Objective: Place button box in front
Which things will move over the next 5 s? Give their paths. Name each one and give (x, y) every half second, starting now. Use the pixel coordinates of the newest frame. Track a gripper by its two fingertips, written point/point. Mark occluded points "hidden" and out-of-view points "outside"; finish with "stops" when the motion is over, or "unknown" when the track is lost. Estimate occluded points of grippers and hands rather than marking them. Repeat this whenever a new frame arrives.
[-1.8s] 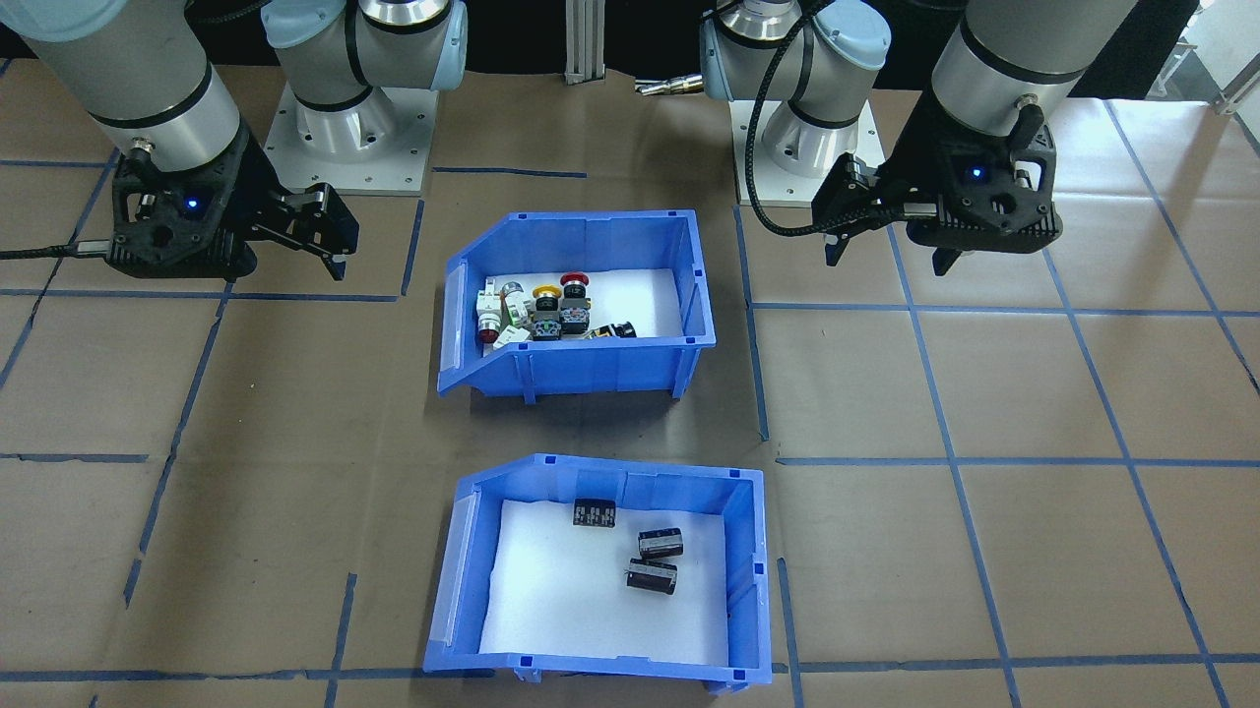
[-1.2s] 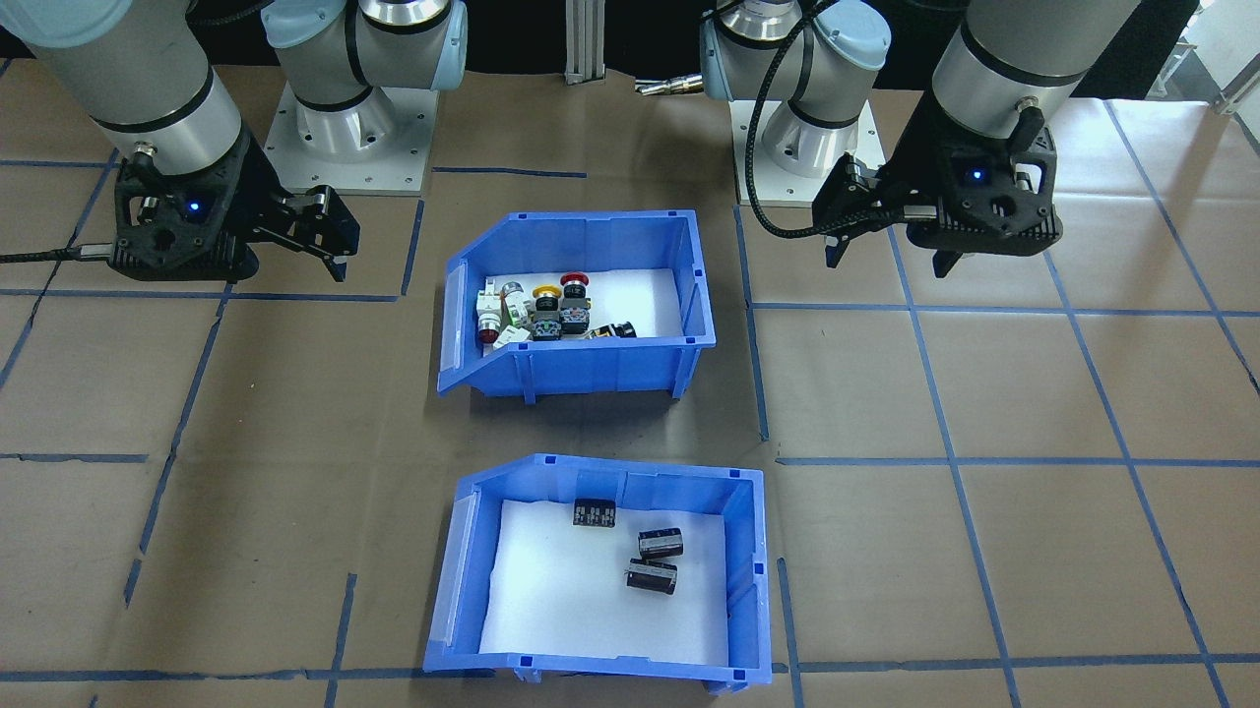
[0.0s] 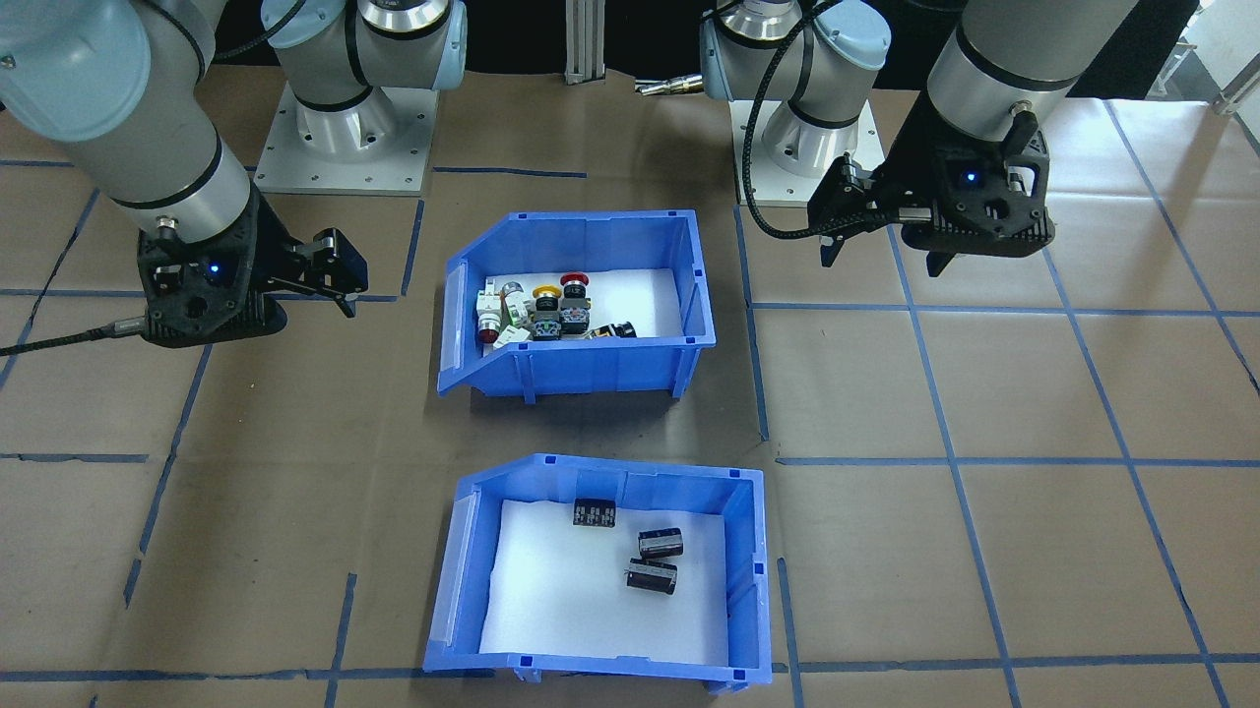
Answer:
blue bin with black capacitors: (601, 570) (601, 570) (601, 570) (601, 570) (601, 570) (601, 570) (594, 576) (584, 583) (422, 583) (227, 582) (123, 517)
robot's left gripper: (918, 262)/(822, 254) (888, 243)/(798, 237) (852, 216)/(769, 223) (793, 160)/(739, 198) (718, 136)/(700, 190) (667, 156)/(662, 212) (629, 173)/(628, 228) (614, 175)/(616, 231) (603, 203)/(604, 254) (611, 239)/(612, 250) (587, 248)/(587, 248)
robot's right gripper: (353, 335)/(255, 365) (401, 380)/(317, 454) (526, 428)/(478, 519) (637, 425)/(624, 511) (642, 444)/(639, 524) (638, 473)/(637, 523) (639, 496)/(639, 502) (626, 496)/(626, 497) (490, 511)/(490, 511) (256, 511)/(255, 512) (125, 425)/(125, 426)

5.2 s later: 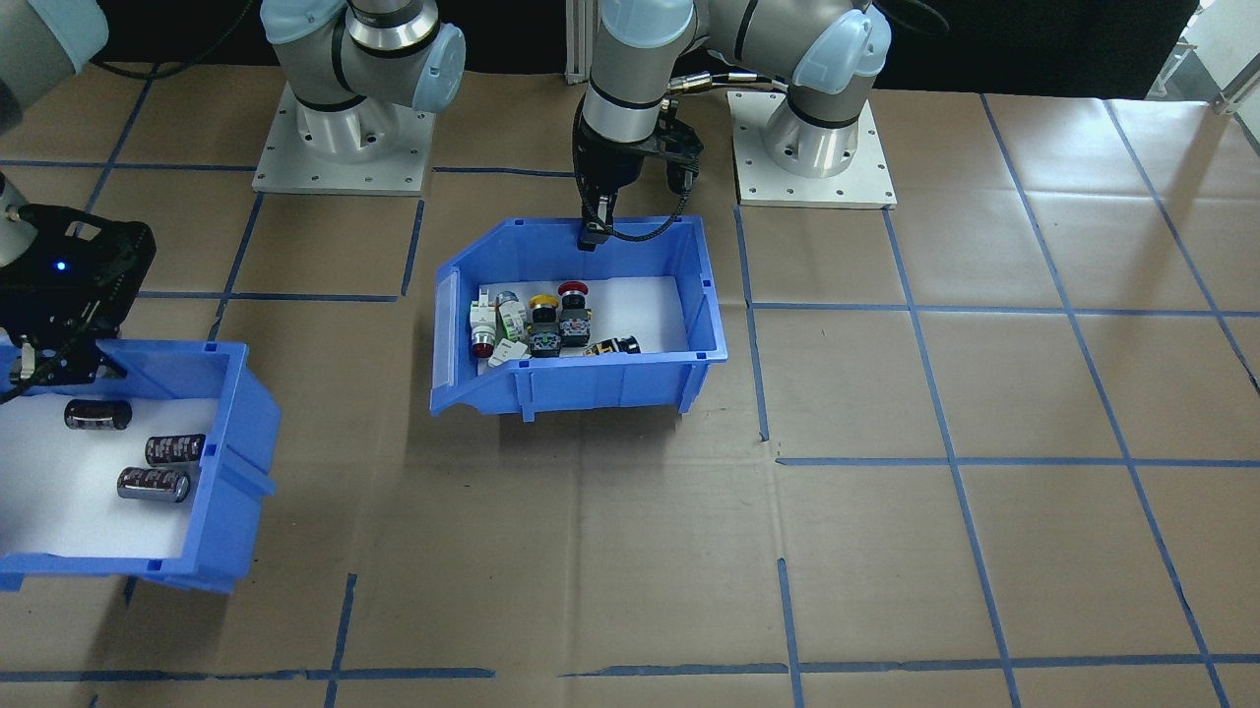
blue bin with push buttons: (581, 319) (650, 351) (720, 383) (671, 460) (591, 550) (535, 610) (535, 605) stops
blue bin with black capacitors: (98, 466) (130, 421) (161, 375) (169, 366) (170, 366) (171, 366) (184, 363) (249, 352) (313, 340) (376, 327) (438, 313)
robot's left gripper: (586, 246)/(586, 246) (626, 250)/(626, 250) (718, 289)/(718, 289) (728, 416)/(728, 416) (612, 511)/(612, 511) (557, 484)/(545, 552) (559, 473)/(545, 556) (667, 412)/(639, 495) (856, 323)/(786, 378) (925, 236)/(826, 250) (899, 198)/(804, 200)
robot's right gripper: (123, 373)/(123, 373) (181, 288)/(181, 289) (197, 283)/(197, 284) (200, 286)/(200, 287) (201, 286)/(201, 287) (205, 285)/(204, 286) (206, 285)/(206, 285) (238, 277)/(237, 278) (341, 266)/(341, 267) (421, 256)/(421, 256) (467, 241)/(467, 242)

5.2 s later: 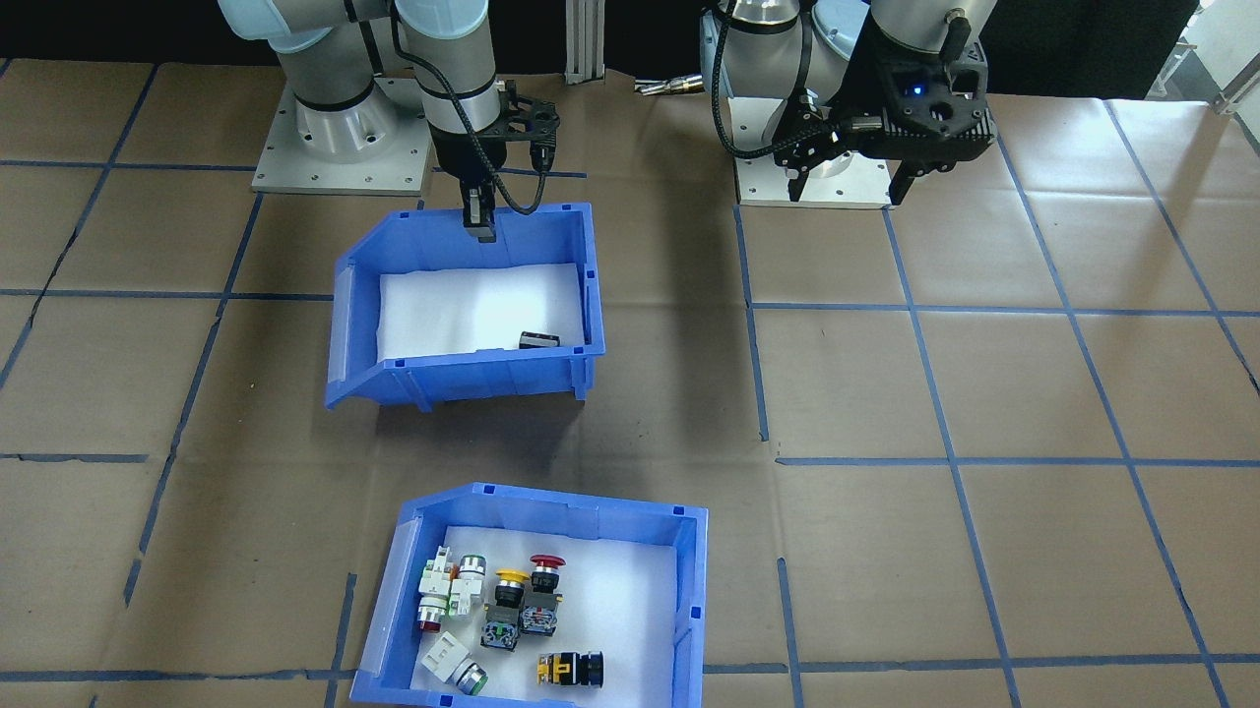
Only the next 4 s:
blue bin with black capacitors: (469, 307) (484, 309) (500, 312) (510, 314) stops
robot's left gripper: (892, 199)/(798, 196) (892, 192)/(798, 186) (896, 187)/(801, 180) (897, 184)/(803, 177) stops
robot's right gripper: (489, 238)/(489, 239) (529, 245)/(529, 246) (536, 232)/(533, 259) (540, 215)/(532, 264) (533, 207)/(524, 257) (465, 191)/(428, 246) (392, 215)/(308, 259) (350, 284)/(251, 294) (342, 292)/(246, 283)

